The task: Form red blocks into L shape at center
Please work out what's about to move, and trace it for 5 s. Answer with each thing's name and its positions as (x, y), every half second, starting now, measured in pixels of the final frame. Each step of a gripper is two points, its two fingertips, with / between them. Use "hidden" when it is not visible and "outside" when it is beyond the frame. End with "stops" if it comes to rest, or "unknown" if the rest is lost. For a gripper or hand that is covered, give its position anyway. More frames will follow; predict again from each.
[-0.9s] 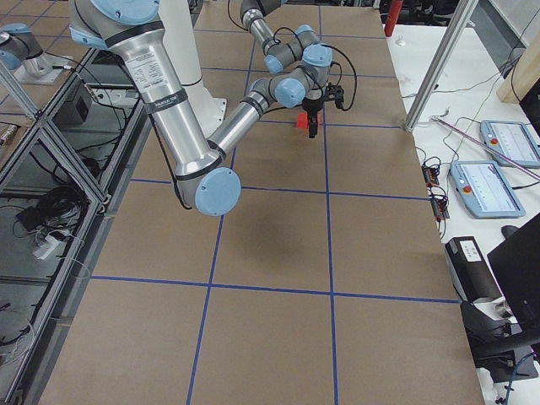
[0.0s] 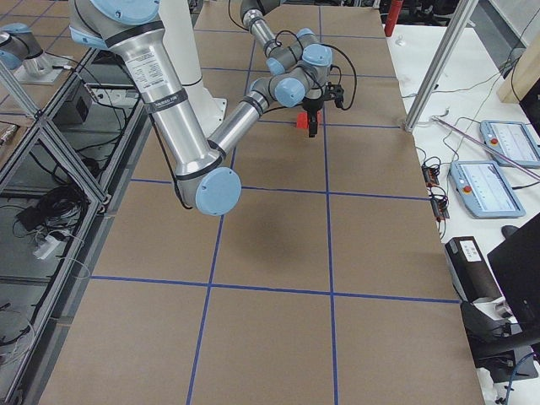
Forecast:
robot's left gripper: (315, 103)/(315, 103) (316, 105)/(316, 105) (317, 106)/(317, 106) (317, 106)/(317, 106) (324, 94)/(324, 94) (328, 74)/(328, 74) (320, 46)/(325, 53) (317, 12)/(319, 22) outside outside outside
robot's right gripper: (309, 119)/(311, 136) (309, 119)/(311, 136) (309, 120)/(311, 137) (309, 119)/(311, 137) (311, 119)/(313, 136) (318, 127)/(321, 144) (326, 154)/(332, 173) (327, 192)/(336, 213) (318, 213)/(324, 239) (295, 240)/(297, 268) (291, 245)/(293, 274)

